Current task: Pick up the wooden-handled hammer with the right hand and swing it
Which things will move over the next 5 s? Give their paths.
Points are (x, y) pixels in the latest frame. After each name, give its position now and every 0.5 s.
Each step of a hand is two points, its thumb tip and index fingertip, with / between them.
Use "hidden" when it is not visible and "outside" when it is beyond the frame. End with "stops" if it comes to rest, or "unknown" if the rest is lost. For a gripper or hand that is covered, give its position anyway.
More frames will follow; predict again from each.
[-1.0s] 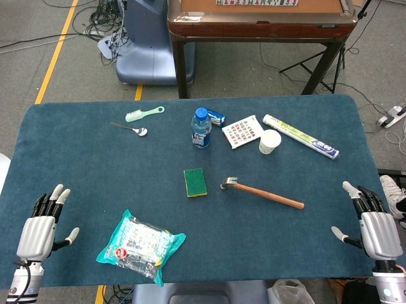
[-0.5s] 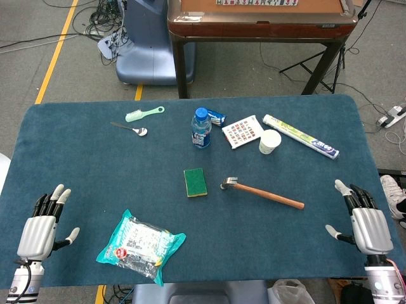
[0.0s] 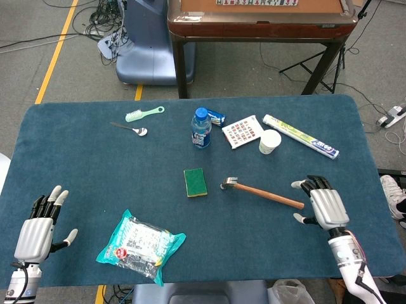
wooden-handled hammer: (259, 193) (259, 193) (259, 193) (259, 193) (259, 193) (259, 192) (259, 188) (259, 181) (261, 172) (261, 166) (250, 167)
left hand: (76, 231)/(67, 191) (75, 232)/(66, 193) (73, 232)/(63, 193) (71, 232)/(61, 193) (70, 232)/(60, 193) (70, 232)/(60, 193) (69, 232)/(59, 193) (69, 232)/(59, 194) (69, 233)/(59, 195) (68, 234)/(58, 196) (65, 236)/(54, 197)
right hand: (295, 215)/(292, 185) (266, 205)/(263, 178) (251, 200)/(248, 180) (247, 196)/(243, 183) (247, 193)/(242, 185) (247, 191)/(244, 185) (246, 189)/(242, 182) (246, 183)/(241, 177) (246, 174)/(241, 167) (245, 168)/(239, 161) (235, 170)/(228, 163)

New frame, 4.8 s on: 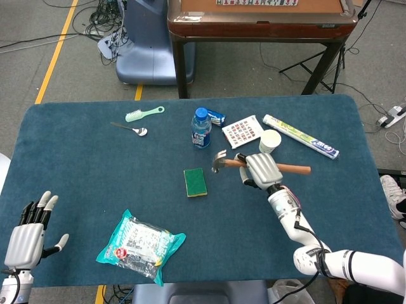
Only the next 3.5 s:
wooden-handled hammer: (258, 166) (240, 170) (235, 170) (236, 167) (236, 167) (239, 164) (250, 168) (255, 175)
left hand: (67, 235)/(57, 196) (62, 237)/(49, 199) (59, 237)/(47, 199) (60, 238)/(48, 199) (59, 239)/(47, 201) (59, 239)/(47, 201) (63, 239)/(52, 200) (65, 238)/(54, 200)
right hand: (242, 168)/(235, 160) (224, 173)/(217, 167) (219, 174)/(213, 168) (219, 172)/(213, 165) (219, 172)/(212, 165) (223, 168)/(216, 161) (235, 170)/(229, 163) (244, 179)/(238, 161)

